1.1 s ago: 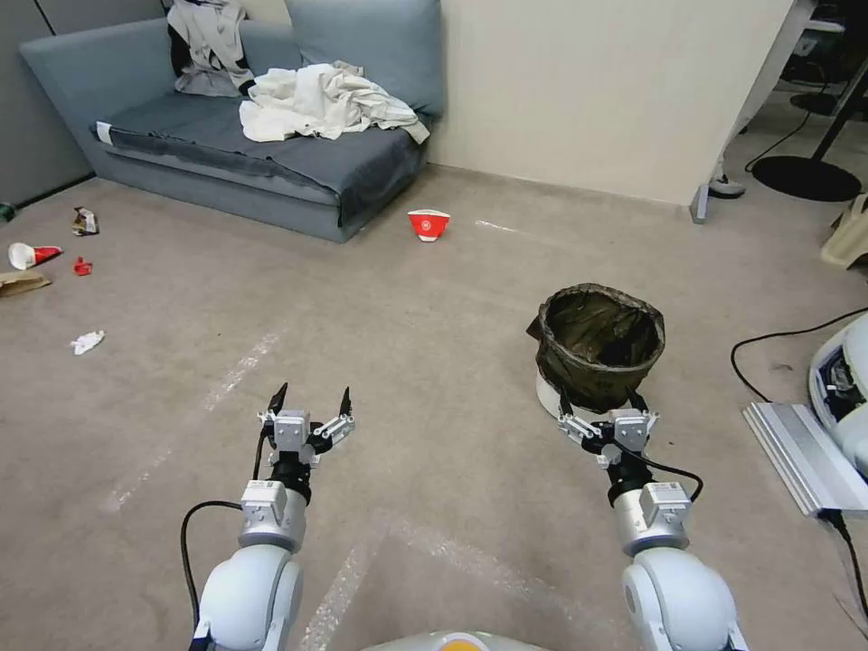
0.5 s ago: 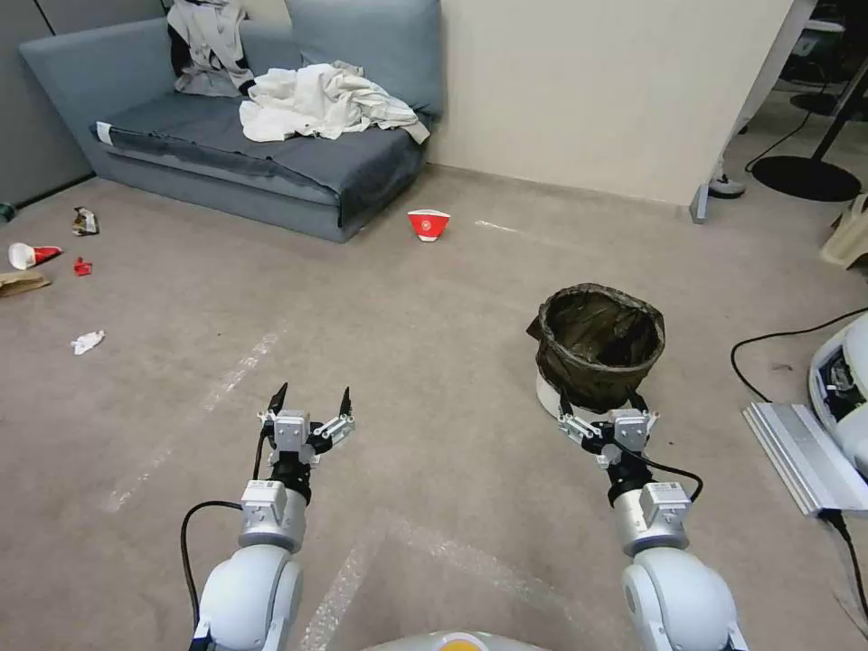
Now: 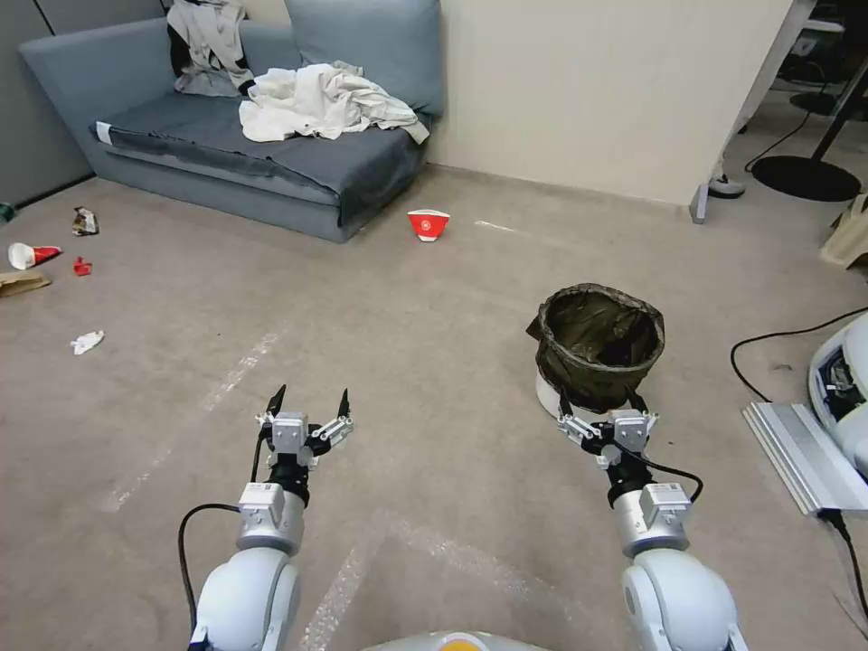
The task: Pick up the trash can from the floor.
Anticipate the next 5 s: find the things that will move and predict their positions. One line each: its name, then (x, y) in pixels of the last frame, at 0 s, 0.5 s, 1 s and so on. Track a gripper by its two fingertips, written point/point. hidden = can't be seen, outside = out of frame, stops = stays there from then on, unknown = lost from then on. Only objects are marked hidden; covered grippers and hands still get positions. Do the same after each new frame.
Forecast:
trash can with black liner: (597, 351) (597, 351) (584, 349) (572, 346) (529, 340) (484, 335) (449, 335) (414, 335) (399, 345) (397, 370) (394, 399)
robot's left gripper: (287, 386)/(349, 389) (143, 398)/(237, 389) (167, 397)/(255, 394) (166, 399)/(254, 395) (161, 400)/(250, 395) (162, 400)/(251, 395) (162, 401)/(250, 396) (154, 395)/(243, 390) (158, 391)/(246, 386) (167, 387)/(253, 384) (173, 389)/(257, 386)
robot's right gripper: (626, 380)/(562, 383) (632, 364)/(557, 361) (634, 363)/(560, 360) (634, 365)/(560, 362) (633, 367)/(559, 363) (633, 367)/(559, 364) (634, 369)/(560, 365) (651, 367)/(576, 365) (648, 368)/(573, 365) stops

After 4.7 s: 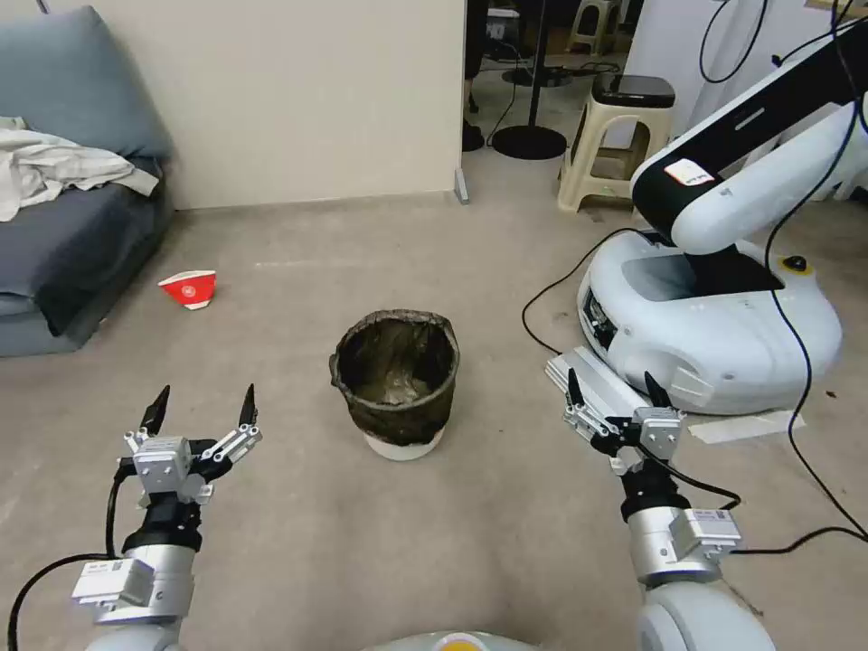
trash can with black liner: (396, 382) (393, 410) (393, 410) (393, 410) (393, 410) (393, 410) (393, 410) (397, 411) (401, 411) (400, 402) (394, 376)
robot's left gripper: (168, 388)/(254, 385) (187, 385)/(267, 384) (246, 364)/(312, 367) (301, 363)/(359, 369) (305, 380)/(360, 384) (311, 388)/(364, 391) (316, 394)/(360, 395) (333, 396)/(348, 396) (337, 398)/(341, 399) (338, 374)/(342, 374) (329, 353)/(332, 352)
robot's right gripper: (647, 368)/(572, 365) (645, 370)/(571, 366) (642, 378)/(570, 373) (646, 385)/(574, 379) (645, 390)/(573, 384) (645, 391)/(573, 386) (643, 389)/(570, 385) (647, 386)/(574, 382) stops

